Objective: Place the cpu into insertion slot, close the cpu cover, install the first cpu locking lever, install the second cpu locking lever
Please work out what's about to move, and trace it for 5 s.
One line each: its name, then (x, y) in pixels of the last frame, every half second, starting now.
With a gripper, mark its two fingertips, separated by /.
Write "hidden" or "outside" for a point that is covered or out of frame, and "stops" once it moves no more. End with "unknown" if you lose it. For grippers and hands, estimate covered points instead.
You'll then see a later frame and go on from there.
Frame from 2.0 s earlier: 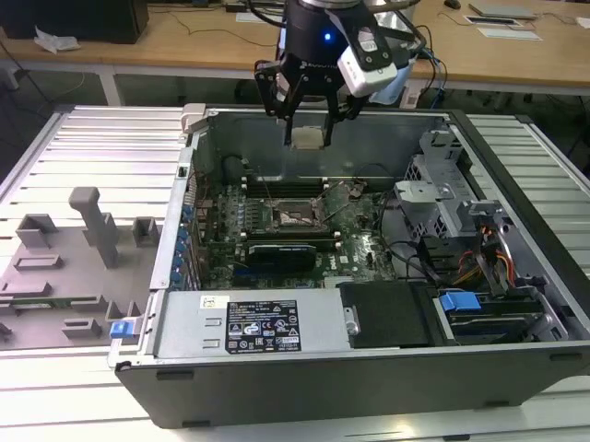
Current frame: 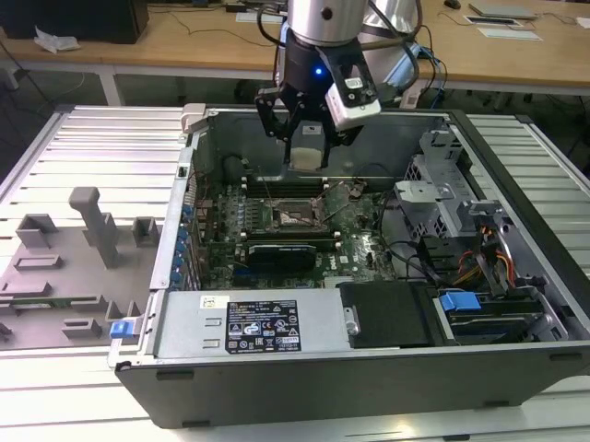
gripper: (322, 165)/(291, 161) (323, 167)/(292, 161) (324, 169)/(294, 161) (324, 170)/(295, 161) (325, 172)/(297, 161) (325, 173)/(298, 161) (325, 175)/(300, 161) (325, 176)/(301, 161) (325, 177)/(303, 161) stops

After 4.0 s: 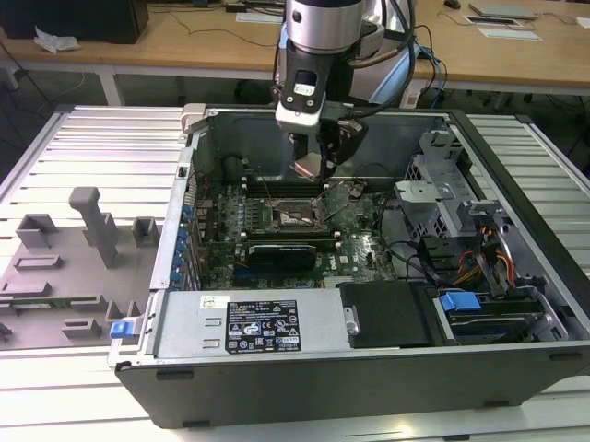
square silver CPU: (309, 167) (309, 168) (310, 168) (310, 170) (310, 172) (311, 174) (312, 178) (312, 182) (311, 185) (309, 189) (308, 192)
gripper: (325, 177)/(303, 161) (325, 179)/(305, 162) (324, 180)/(306, 162) (324, 181)/(308, 163) (323, 183)/(310, 163) (322, 185)/(312, 165) (321, 190)/(313, 169) (319, 195)/(313, 174) (317, 198)/(312, 178) (315, 201)/(310, 181) (313, 205)/(309, 184)

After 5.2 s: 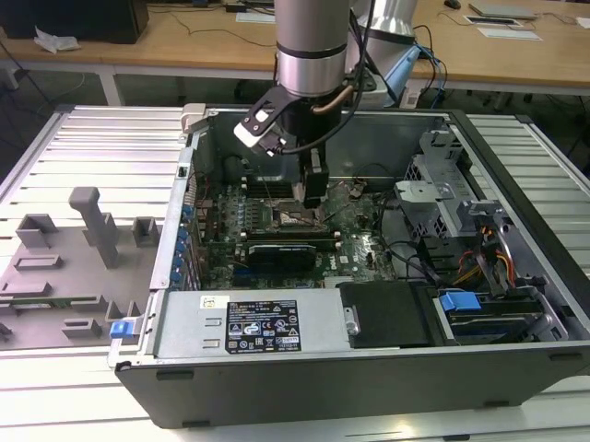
square silver CPU: (307, 193) (306, 201) (305, 203) (303, 203) (301, 203) (299, 203) (297, 205) (295, 207) (294, 209) stops
gripper: (312, 207)/(308, 187) (311, 213)/(308, 192) (309, 215)/(306, 195) (307, 215)/(304, 195) (304, 213)/(302, 194) (301, 215)/(298, 196) (299, 217)/(296, 197) (297, 219)/(294, 200) (296, 222)/(294, 202) stops

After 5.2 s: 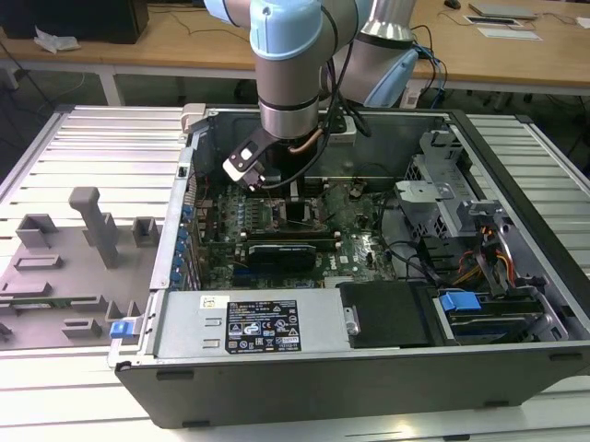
gripper: (296, 225)/(294, 205) (296, 225)/(294, 205) (297, 225)/(295, 205) (297, 226)/(295, 203) (297, 225)/(295, 202) (298, 223)/(295, 200) (298, 222)/(295, 200) (297, 218)/(296, 205) (297, 214)/(296, 210) stops

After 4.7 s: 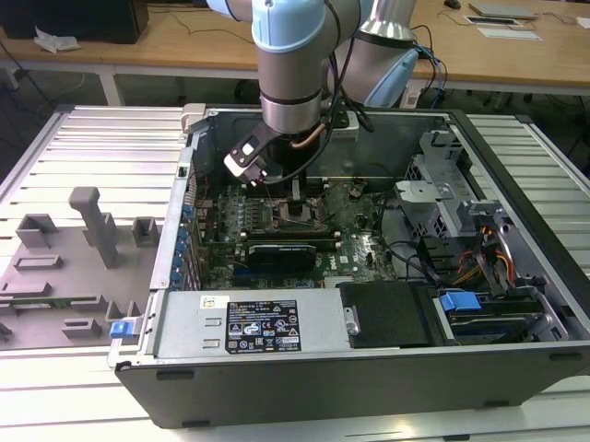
gripper: (296, 213)/(296, 212) (296, 213)/(296, 213) (297, 212)/(297, 212) (297, 205)/(297, 205) (298, 195)/(298, 195) (299, 186)/(299, 186) (296, 184)/(296, 184) (296, 184)/(296, 184) (300, 185)/(300, 184) stops

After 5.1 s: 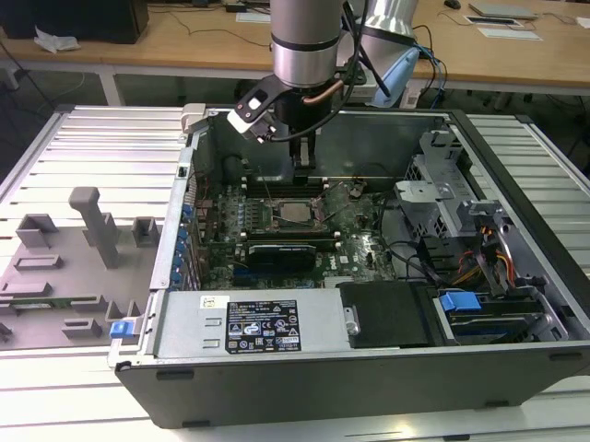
gripper: (301, 185)/(301, 184) (301, 184)/(301, 184) (304, 184)/(304, 183) (321, 184)/(321, 184) (340, 185)/(340, 185) (358, 185)/(358, 185) (358, 188)/(358, 187) (359, 191)/(359, 191) (358, 195)/(358, 195) (358, 195)/(358, 195) (349, 195)/(349, 195)

